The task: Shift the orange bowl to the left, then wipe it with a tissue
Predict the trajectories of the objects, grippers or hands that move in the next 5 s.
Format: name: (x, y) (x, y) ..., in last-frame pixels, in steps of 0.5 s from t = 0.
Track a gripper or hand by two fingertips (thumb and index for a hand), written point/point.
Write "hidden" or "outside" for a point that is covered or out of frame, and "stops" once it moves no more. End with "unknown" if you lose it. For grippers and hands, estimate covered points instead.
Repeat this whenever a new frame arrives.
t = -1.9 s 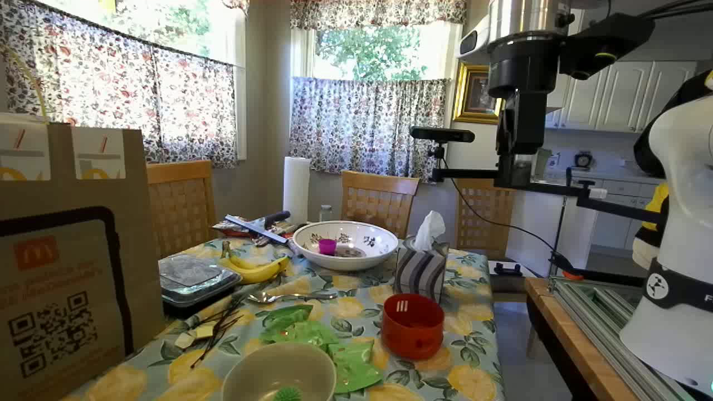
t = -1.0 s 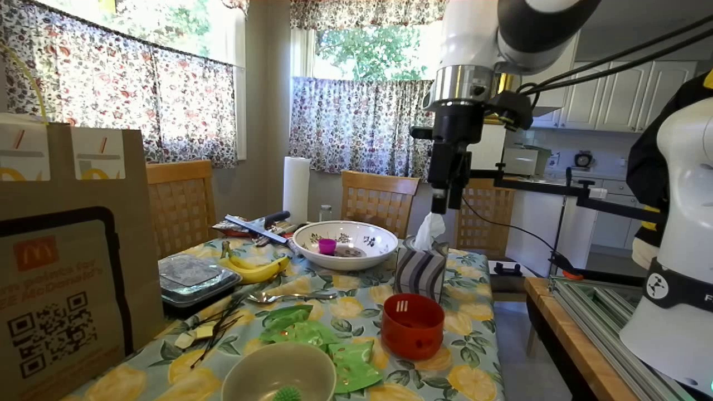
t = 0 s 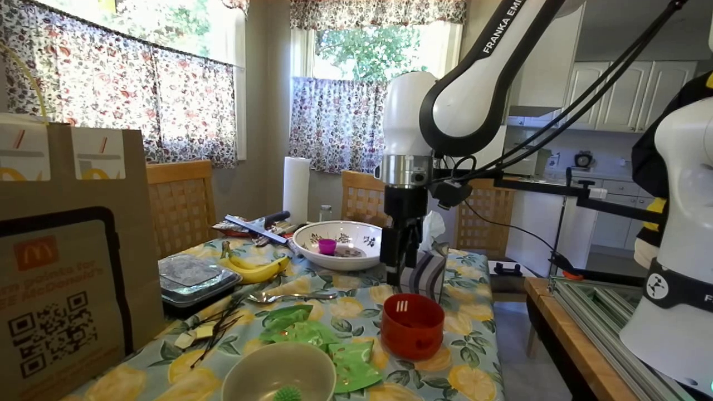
orange bowl: (412, 326) (412, 326) (411, 326) (388, 297) (367, 295) (367, 312) (381, 338) (395, 363) (400, 370) stops
green packet: (353, 365) (353, 365) (353, 365) (353, 365) (353, 365) (353, 369) (353, 374) (352, 380) stops
gripper: (410, 267)/(394, 283) (405, 297)/(386, 317) (390, 320)/(373, 332) (372, 300)/(371, 301) (350, 293)/(349, 293) (353, 335)/(352, 336) (379, 384)/(378, 386) (383, 372)/(373, 393) (415, 291)/(383, 310) (439, 244)/(403, 251) (452, 226)/(416, 231)

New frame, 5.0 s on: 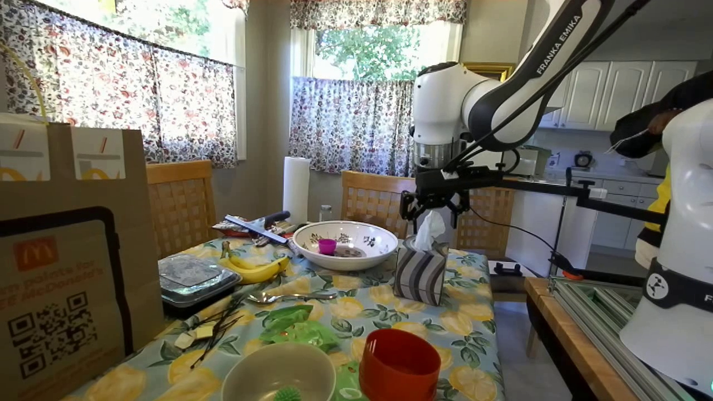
white tissue: (429, 231) (427, 230) (425, 230) (425, 232) (427, 235) (426, 239) (423, 242) (420, 244) (424, 232) (413, 220) (375, 234)
operator's hand: (672, 114)/(667, 125) (659, 131)/(655, 143) (655, 137)/(651, 149) (661, 128)/(658, 138) (658, 137)/(656, 147) (662, 146)/(660, 156) outside (686, 87)/(682, 100) (678, 76)/(676, 90) (680, 67)/(681, 81) outside
gripper: (452, 226)/(416, 231) (462, 222)/(433, 225) (437, 208)/(430, 208) (428, 215)/(415, 214) (437, 224)/(405, 221) (452, 235)/(417, 234) (439, 247)/(419, 247) (415, 245)/(414, 245) (425, 224)/(424, 224) (409, 197)/(408, 196) (380, 202)/(379, 202)

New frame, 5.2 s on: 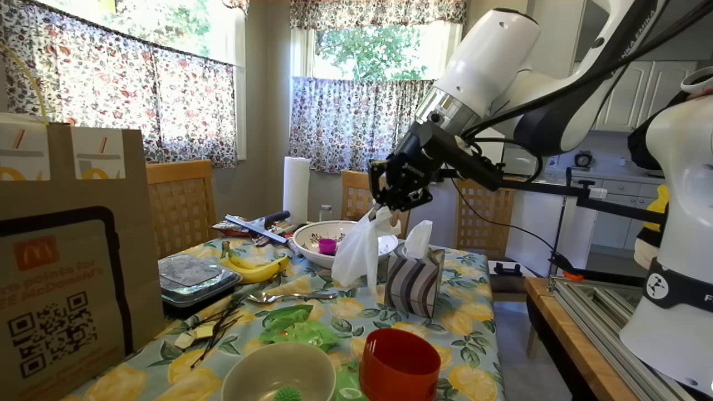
white tissue: (361, 248) (376, 339) (453, 371) (446, 363) (441, 361) (430, 359) (422, 362) (413, 359) (415, 367) (420, 374) (410, 367)
gripper: (373, 221)/(372, 221) (397, 310)/(396, 310) (483, 370)/(482, 370) (462, 337)/(461, 337) (460, 337)/(459, 337) (438, 334)/(437, 334) (424, 341)/(423, 341) (409, 337)/(408, 336) (394, 342)/(393, 341) (414, 374)/(413, 374) (388, 357)/(387, 356)

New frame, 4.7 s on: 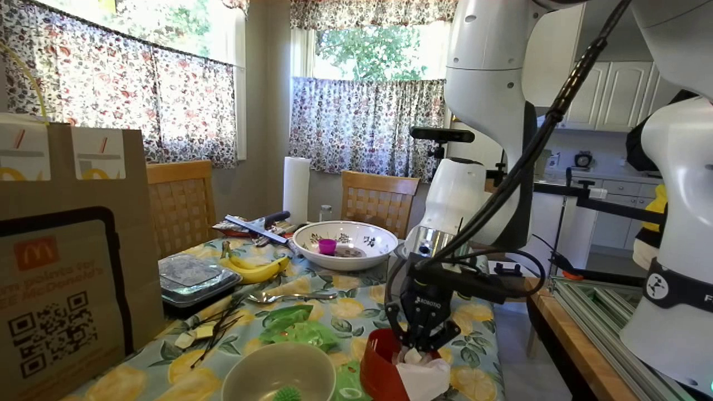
orange bowl: (400, 368) (400, 368) (398, 369) (396, 371) (398, 367) (399, 363) (397, 363) (403, 363) (401, 358) (400, 353) (398, 352)
white tissue: (421, 373) (404, 364) (411, 373) (418, 384) (412, 373) (404, 363) (410, 366) (439, 376) (421, 361) (404, 346) (404, 341)
gripper: (408, 369)/(407, 369) (380, 354)/(379, 353) (368, 366)/(366, 366) (385, 391)/(384, 390) (404, 382)/(402, 382) (376, 351)/(375, 350) (374, 367)/(373, 366) (413, 383)/(412, 383) (399, 351)/(398, 351) (383, 336)/(382, 335) (373, 344)/(372, 343)

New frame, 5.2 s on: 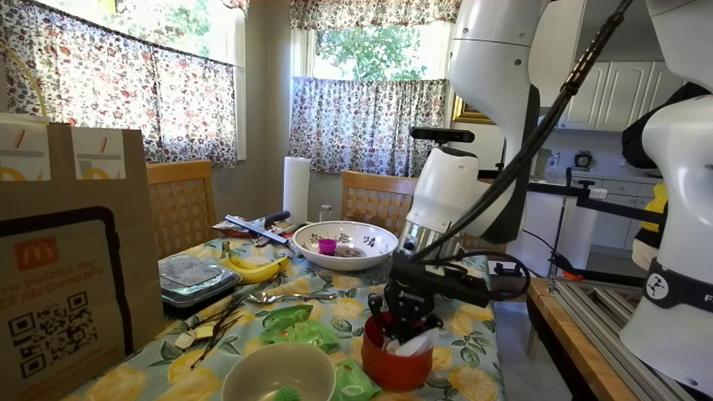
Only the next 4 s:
white tissue: (411, 343) (404, 338) (394, 331) (379, 322) (364, 301) (359, 286) (360, 290) (361, 306) (363, 313)
operator's hand: outside outside outside (665, 79)/(677, 88) (648, 96)/(659, 105) (634, 111)/(647, 119) (630, 108)/(649, 119) (642, 88)/(660, 101) (652, 54)/(667, 65)
gripper: (387, 356)/(386, 356) (398, 346)/(397, 345) (382, 328)/(381, 328) (369, 310)/(368, 309) (371, 270)/(370, 270) (374, 260)/(373, 259) (371, 268)/(368, 265) (376, 272)/(357, 252) (395, 271)/(362, 241)

